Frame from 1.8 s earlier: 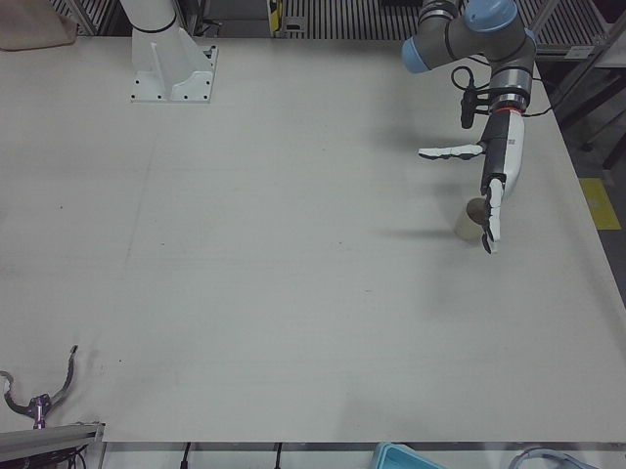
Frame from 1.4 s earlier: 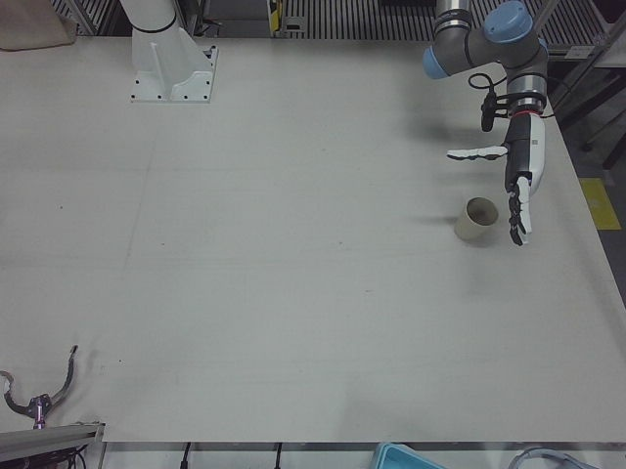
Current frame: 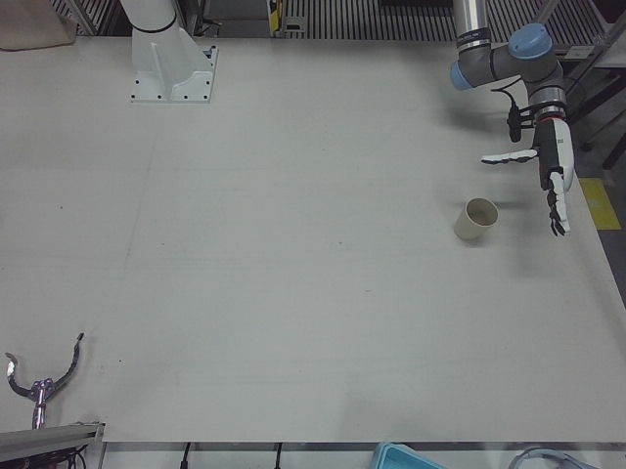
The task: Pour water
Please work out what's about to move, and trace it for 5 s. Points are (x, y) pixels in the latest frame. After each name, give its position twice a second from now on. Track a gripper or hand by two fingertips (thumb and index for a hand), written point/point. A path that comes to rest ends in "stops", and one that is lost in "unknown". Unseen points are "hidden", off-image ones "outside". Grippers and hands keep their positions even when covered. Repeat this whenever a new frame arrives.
right robot hand: (481, 159)/(567, 232) (478, 166)/(556, 238) (475, 173)/(545, 245) (472, 179)/(534, 251) (470, 184)/(528, 257) (467, 190)/(523, 262) (465, 194)/(519, 266) (469, 190)/(527, 264) (473, 186)/(535, 261) (473, 184)/(533, 258) (468, 184)/(515, 256)
metal claw gripper: (7, 354)/(82, 333) (10, 363)/(86, 348) (14, 372)/(90, 364) (18, 380)/(94, 378) stops

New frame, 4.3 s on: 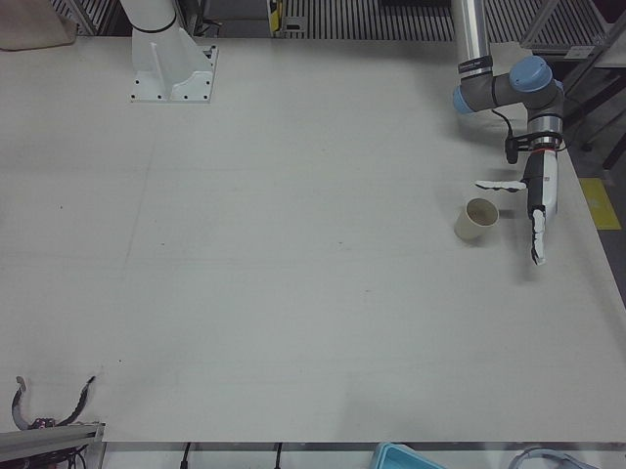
beige cup: (476, 219) (476, 219) (476, 219) (476, 219) (473, 218) (474, 217) (476, 216) (478, 215) (469, 216) (465, 217) (461, 219)
right robot hand: (475, 184)/(540, 259) (470, 184)/(523, 257) (465, 184)/(505, 255) (459, 186)/(489, 253) (452, 189)/(476, 251) (450, 194)/(472, 246) (453, 200)/(473, 238) (455, 205)/(475, 231) (446, 206)/(467, 232) (441, 207)/(462, 234) (437, 209)/(459, 236)

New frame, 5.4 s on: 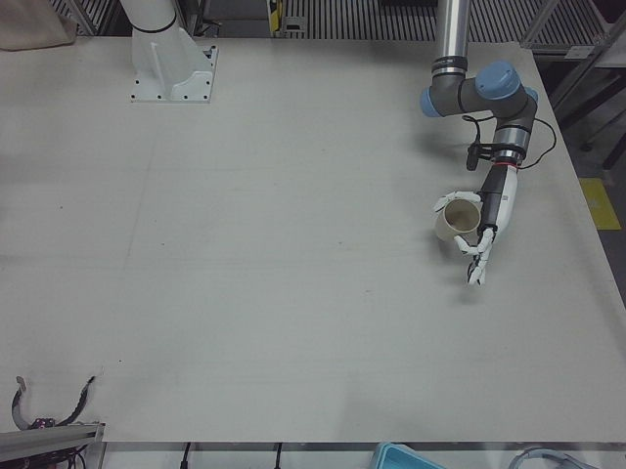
beige cup: (458, 220) (459, 219) (459, 219) (459, 218) (460, 218) (460, 218) (452, 221) (439, 227) (411, 230) (293, 211) (176, 191)
right robot hand: (434, 210)/(456, 237) (435, 209)/(457, 237) (436, 209)/(457, 236) (436, 208)/(457, 236) (436, 208)/(458, 235) (436, 208)/(458, 235) (428, 211)/(449, 239) (415, 216)/(435, 246) (387, 217)/(406, 248) (278, 196)/(283, 228) (168, 176)/(160, 208)

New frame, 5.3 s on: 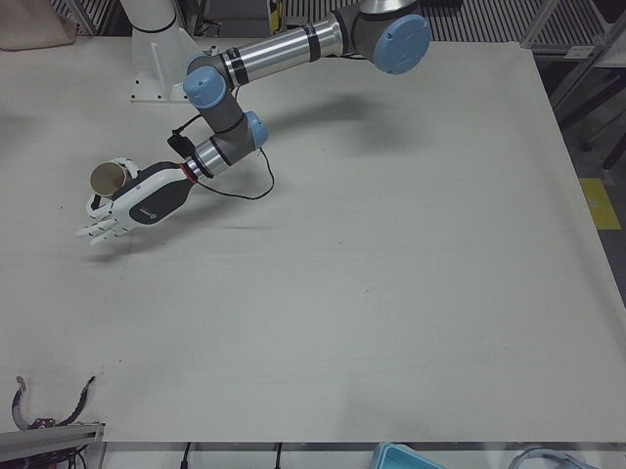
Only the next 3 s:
beige cup: (111, 181) (106, 179) (104, 180) (106, 184) (121, 195) (265, 229) (358, 251)
white stacked paper cups: hidden hidden hidden (15, 160) (2, 147) hidden hidden
right robot hand: (108, 164)/(92, 196) (104, 162)/(87, 195) (102, 162)/(85, 195) (104, 166)/(86, 200) (118, 178)/(101, 216) (248, 214)/(253, 251) (333, 237)/(351, 274)
left robot hand: outside outside outside (12, 144)/(31, 182) (0, 133)/(10, 169) outside outside

